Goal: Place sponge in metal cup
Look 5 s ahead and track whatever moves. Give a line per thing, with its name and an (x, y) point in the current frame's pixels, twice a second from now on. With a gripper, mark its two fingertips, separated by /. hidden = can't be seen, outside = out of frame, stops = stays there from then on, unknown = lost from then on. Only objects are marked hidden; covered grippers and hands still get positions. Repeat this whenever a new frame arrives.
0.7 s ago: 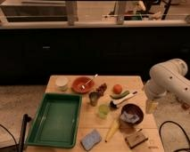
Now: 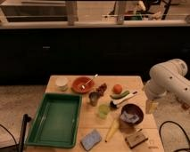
robot's right gripper: (148, 111)/(143, 89) (148, 111)/(143, 89) (148, 111)/(143, 89) (148, 111)/(143, 89) (148, 111)/(143, 89) (148, 111)/(143, 89) (147, 117)/(140, 94) (143, 121)/(134, 98) (141, 125)/(130, 102) (139, 129)/(126, 106) (136, 133)/(122, 110)

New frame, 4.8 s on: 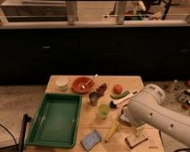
robot's right gripper: (137, 132)/(124, 108) (135, 135)/(121, 112) (131, 139)/(116, 116) (128, 142)/(112, 119) (125, 144)/(110, 121) (122, 147)/(107, 123) (121, 149)/(106, 125) (119, 150)/(105, 126) (118, 150)/(104, 127) (117, 150)/(103, 127) (111, 148)/(97, 125)

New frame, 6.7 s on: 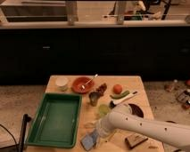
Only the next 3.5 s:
blue sponge: (91, 140) (92, 139) (92, 138) (93, 137) (93, 136) (94, 136) (94, 135) (95, 134)
robot's right gripper: (97, 145)/(87, 124) (97, 146)/(87, 125) (95, 144)/(88, 129) (94, 138)/(93, 135) (96, 137)/(95, 136) (96, 136)/(95, 135) (96, 134)/(96, 132) (97, 129)/(96, 127)

